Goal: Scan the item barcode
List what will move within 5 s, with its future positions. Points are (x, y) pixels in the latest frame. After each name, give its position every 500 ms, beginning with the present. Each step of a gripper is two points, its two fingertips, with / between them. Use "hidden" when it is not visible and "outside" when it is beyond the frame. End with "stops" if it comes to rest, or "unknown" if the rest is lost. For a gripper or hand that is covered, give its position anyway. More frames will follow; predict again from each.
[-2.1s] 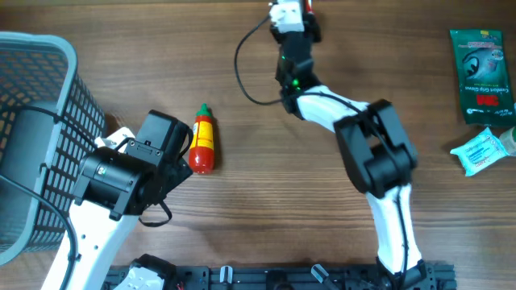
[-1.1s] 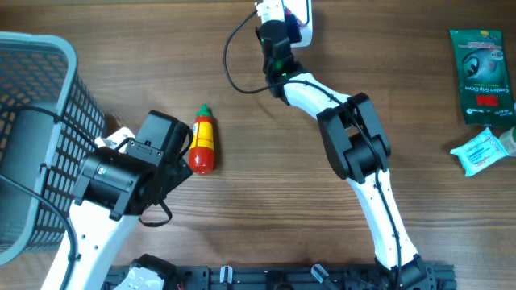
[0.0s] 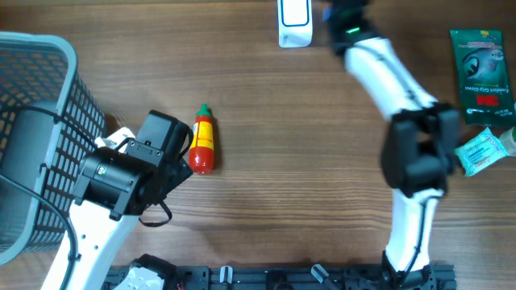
red stick packet: (333, 12) hidden (479, 104) stops
red sauce bottle with green cap: (202, 141) (202, 141) (202, 141) (202, 141) (207, 141) (252, 141) (290, 136) stops
robot's right gripper: outside (488, 65)/(488, 65) (426, 60)/(461, 77) (233, 83)/(262, 94) (189, 137)/(218, 140) (248, 139)/(271, 137) (278, 133)/(302, 130) (265, 117)/(302, 116) (271, 111)/(308, 124) (278, 142)/(307, 157) (276, 149)/(302, 153)

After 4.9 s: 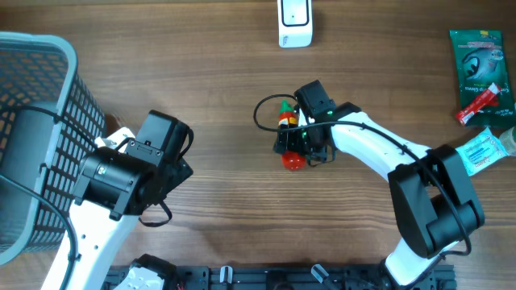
red sauce bottle with green cap: (290, 136) (287, 135) (277, 114) (285, 158) (292, 157) (302, 84) (294, 43) (307, 17) (350, 21) (431, 65) (447, 73)
robot's right gripper: (276, 149)/(302, 153) (278, 152)/(294, 153) (269, 135)/(286, 132) (288, 209)/(299, 191) (290, 190)/(304, 170) (300, 114)/(323, 102) (294, 64)/(314, 51) (298, 28)/(312, 13) (323, 14)/(336, 0) (443, 85)/(466, 83) (429, 5)/(477, 18)

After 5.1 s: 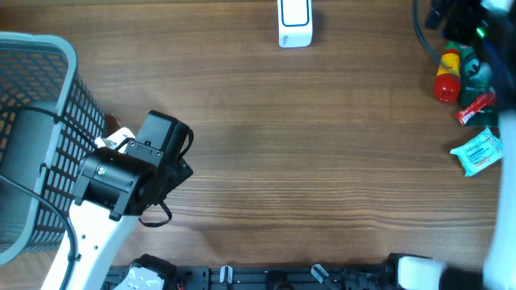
robot's left gripper: (130, 199)/(172, 169) (130, 199)/(171, 169) (130, 199)/(171, 169) (130, 199)/(171, 169) (130, 199)/(171, 169) (130, 199)/(171, 169) (130, 199)/(171, 169) (130, 199)/(171, 169) (129, 198)/(170, 169) (125, 176)/(157, 149) (130, 154)/(167, 145)
robot's right gripper: outside/(490, 13) (489, 102)/outside (461, 132)/(508, 158) (430, 159)/(469, 166) (403, 137)/(424, 142) (389, 141)/(410, 151) (374, 147)/(415, 147) stops

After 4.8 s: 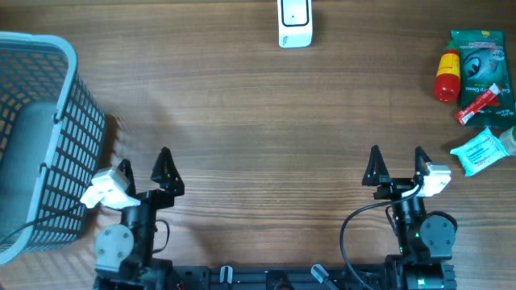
robot's right gripper: (374, 147)/(415, 147) (374, 147)/(415, 147) (374, 147)/(415, 147) (374, 147)/(415, 147) (374, 147)/(415, 147) (374, 147)/(415, 147) (368, 149)/(412, 145) (363, 151)/(409, 144) stops

